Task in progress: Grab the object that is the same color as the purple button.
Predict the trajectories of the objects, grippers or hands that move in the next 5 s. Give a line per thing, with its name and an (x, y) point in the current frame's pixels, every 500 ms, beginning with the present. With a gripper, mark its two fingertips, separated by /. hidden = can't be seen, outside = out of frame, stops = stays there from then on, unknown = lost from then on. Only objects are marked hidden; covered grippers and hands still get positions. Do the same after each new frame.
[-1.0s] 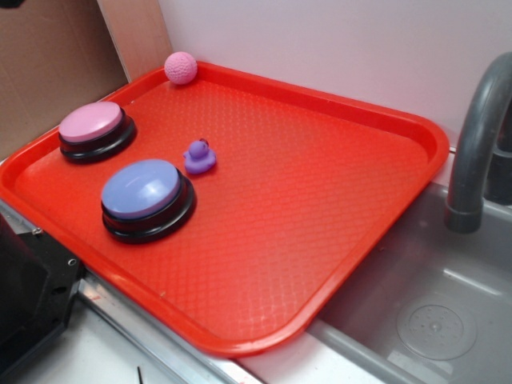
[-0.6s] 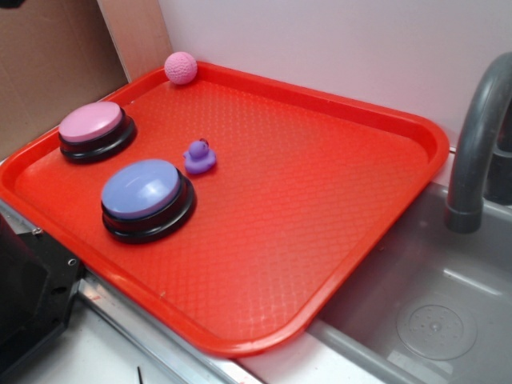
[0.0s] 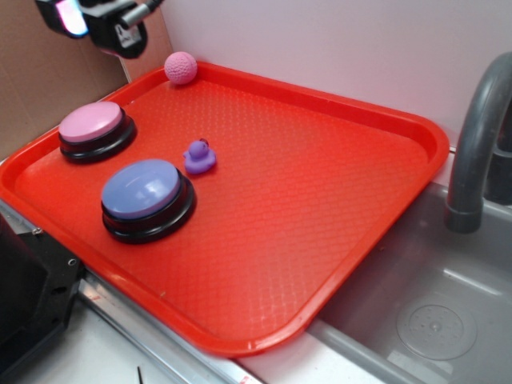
purple rubber duck: (200, 158) (200, 158) (200, 158) (200, 158) (200, 158) (248, 129) (297, 99) (297, 104) stops
robot's right gripper: (94, 36)/(138, 49) (159, 94)/(209, 98) (168, 128)/(217, 131) (182, 159)/(227, 168) (191, 161)/(223, 169) (173, 108)/(202, 117) (175, 18)/(189, 20) (191, 30)/(215, 36) (213, 85)/(253, 100) (213, 104)/(253, 121) (230, 118)/(270, 134)

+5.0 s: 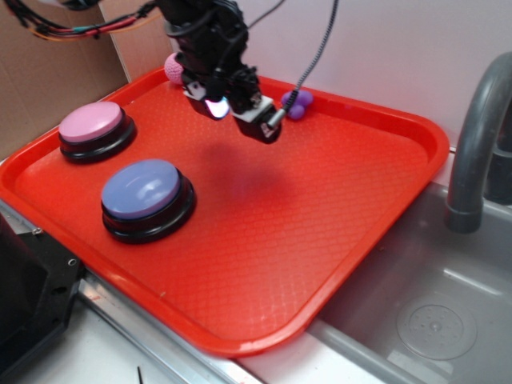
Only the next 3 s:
purple rubber duck: (297, 104) (297, 104) hidden hidden (279, 111) (219, 78) (177, 37)
robot's right gripper: (230, 118)/(270, 134) (249, 108)/(294, 119) (264, 108)/(308, 119) (280, 104)/(321, 118) (280, 106)/(309, 117) (216, 92)/(246, 96) (180, 52)/(215, 57)

